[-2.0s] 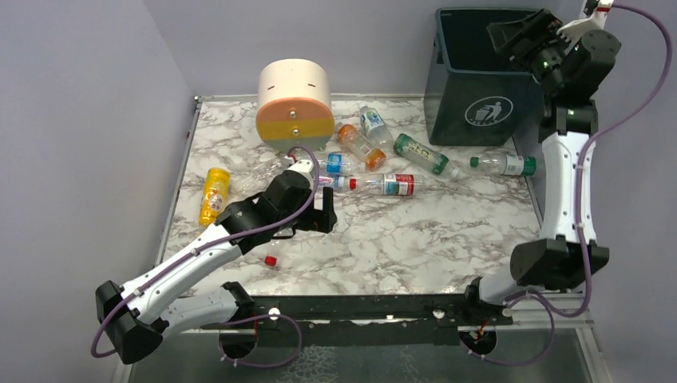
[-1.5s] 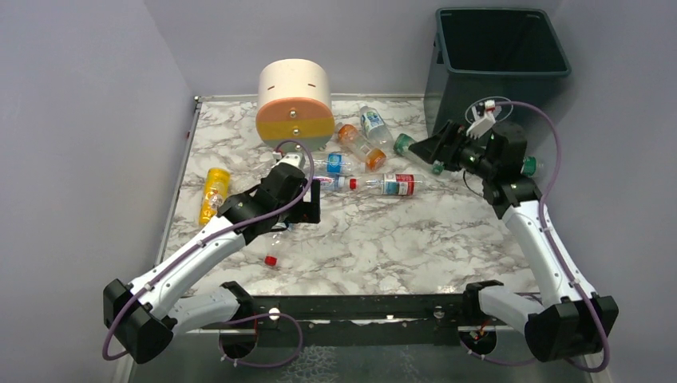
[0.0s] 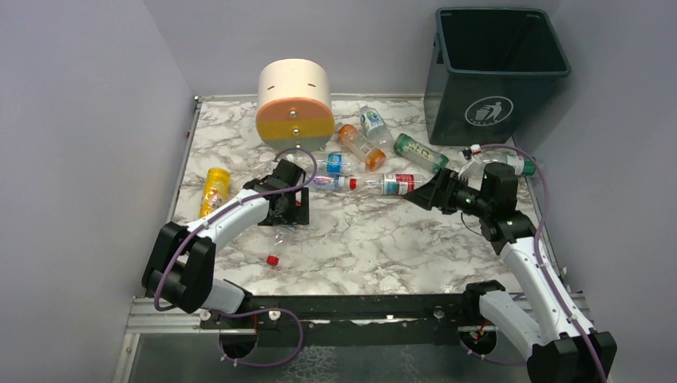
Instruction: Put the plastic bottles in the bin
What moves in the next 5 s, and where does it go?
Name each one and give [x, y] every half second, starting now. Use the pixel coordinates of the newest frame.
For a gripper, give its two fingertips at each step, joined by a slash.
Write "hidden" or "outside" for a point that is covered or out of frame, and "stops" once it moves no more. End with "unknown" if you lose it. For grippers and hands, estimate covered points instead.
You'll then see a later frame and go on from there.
red-capped clear bottle: [286, 225] [308, 227] [345, 229] [373, 230] [381, 230] [390, 230] [397, 229] [400, 230] [403, 232] [405, 225] [405, 218]
left gripper: [306, 190]/[306, 222] [315, 205]/[314, 223] [349, 205]/[349, 225] [379, 205]/[380, 227] [388, 205]/[389, 227] [397, 205]/[398, 227] [407, 199]/[407, 226] [412, 188]/[412, 225] [406, 188]/[406, 229] [393, 187]/[397, 227] [380, 184]/[389, 221]

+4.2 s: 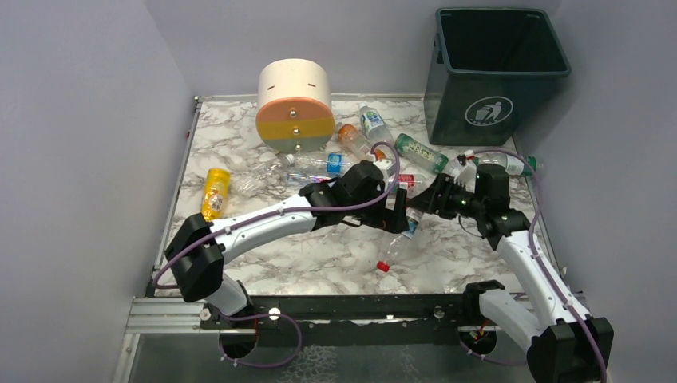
red-capped clear bottle: [405, 230] [405, 223] [406, 213] [409, 181] [453, 111] [495, 45] [504, 37] hidden hidden hidden hidden
left gripper: [402, 189]/[403, 231] [389, 186]/[395, 225] [376, 182]/[386, 219] [365, 178]/[379, 213] [362, 183]/[375, 216] [362, 187]/[373, 220] [378, 181]/[387, 217] [379, 177]/[383, 212] [377, 172]/[378, 207] [383, 167]/[379, 201] [390, 167]/[382, 198]
right gripper: [409, 203]/[440, 175] [411, 197]/[441, 169] [412, 187]/[443, 159] [416, 153]/[451, 123] [470, 89]/[498, 71] [521, 30]/[543, 24] [530, 23]/[553, 17] [519, 33]/[557, 28] [506, 45]/[561, 39] [486, 85]/[547, 74] [470, 119]/[525, 106]

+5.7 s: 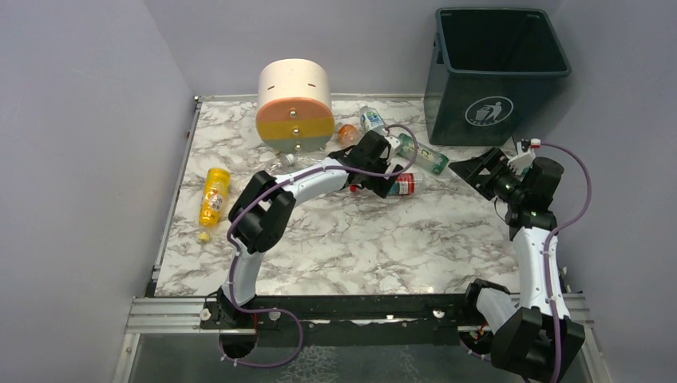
red-capped clear bottle: [388, 184] [391, 184] [389, 183] [388, 183] [391, 188] [396, 200] [402, 209] [406, 211] [408, 210] [411, 204] [414, 190]
left gripper: [400, 166]/[385, 194] [394, 183]/[382, 205] [395, 190]/[380, 210] [391, 192]/[377, 210] [388, 194]/[377, 213] [388, 196]/[380, 218] [393, 201]/[384, 225] [397, 207]/[388, 230] [402, 212]/[394, 237] [409, 216]/[403, 244] [411, 212]/[407, 243]
right gripper: [450, 165]/[495, 149] [442, 173]/[486, 155] [436, 177]/[479, 158] [434, 179]/[476, 158] [429, 182]/[469, 159] [419, 186]/[455, 163] [414, 193]/[445, 169] [414, 195]/[440, 171] [417, 192]/[440, 169] [418, 185]/[443, 162] [416, 170]/[450, 146]

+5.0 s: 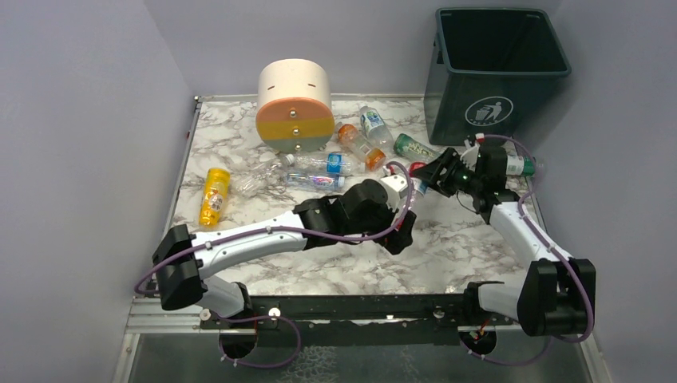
red-capped clear bottle: [413, 194] [435, 130] [474, 63] [512, 44] [512, 37] [508, 29] [486, 32] [458, 66] [460, 67] stops
left gripper: [413, 213]/[408, 244] [389, 202]/[392, 232] [380, 209]/[381, 239] [379, 212]/[380, 241] [378, 213]/[378, 242] [378, 214]/[378, 243] [377, 214]/[377, 243] [378, 215]/[377, 243] [382, 213]/[381, 242] [387, 212]/[384, 241] [392, 211]/[388, 240]
right gripper: [415, 173]/[449, 149] [437, 112]/[474, 92] [481, 46]/[517, 32] [525, 27]/[552, 22] [525, 21]/[551, 16] [522, 15]/[545, 10] [505, 10]/[527, 1] [498, 16]/[528, 7] [484, 59]/[514, 45] [470, 101]/[501, 84] [456, 143]/[487, 122]

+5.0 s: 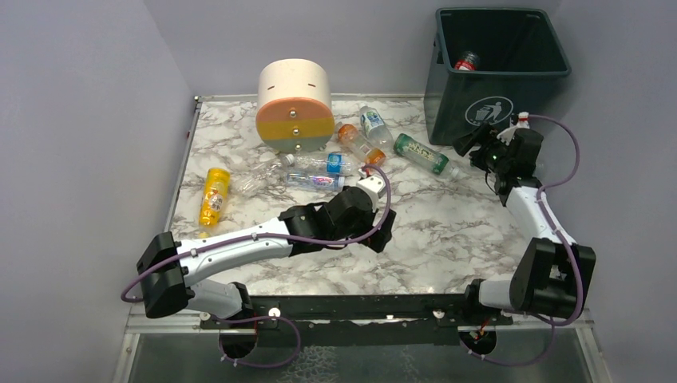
green-labelled bottle with white cap: [425, 156] [425, 156] [422, 156] [422, 157] [421, 157] [419, 159] [412, 169] [403, 179] [399, 188] [394, 197] [393, 201]
right gripper: [455, 146]/[486, 125] [445, 149]/[477, 132] [435, 155]/[466, 136] [431, 153]/[461, 133] [430, 148]/[457, 128] [427, 150]/[453, 130] [420, 169]/[446, 148] [410, 184]/[435, 162] [404, 185]/[426, 159] [398, 185]/[417, 156] [390, 192]/[402, 162]

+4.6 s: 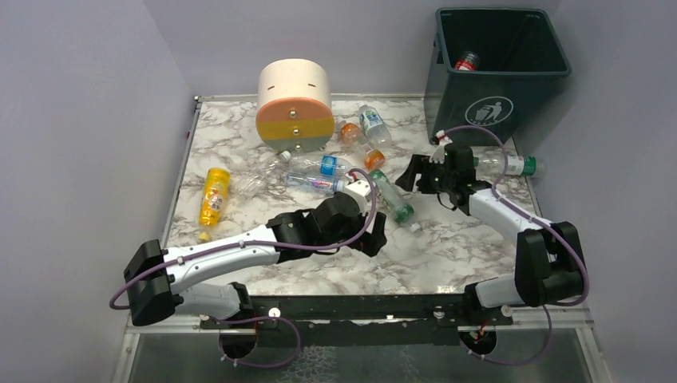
green-labelled bottle with white cap: [394, 199] [393, 202] [393, 206] [392, 198] [398, 151] [429, 85] [480, 46] [482, 46] [478, 52] [473, 59] [468, 65]
left gripper: [382, 214]/[383, 243] [379, 211]/[382, 242] [378, 211]/[380, 242] [376, 210]/[378, 241] [373, 210]/[377, 240] [367, 209]/[371, 238] [369, 206]/[372, 234] [366, 203]/[370, 231] [363, 200]/[367, 229] [360, 197]/[364, 226] [357, 194]/[362, 223]
right gripper: [397, 185]/[415, 156] [389, 193]/[400, 164] [384, 201]/[388, 171] [381, 197]/[382, 165] [386, 150]/[395, 118] [417, 81]/[440, 51] [470, 34]/[504, 18] [480, 26]/[520, 13] [484, 24]/[529, 11] [488, 22]/[537, 10] [491, 20]/[545, 8]

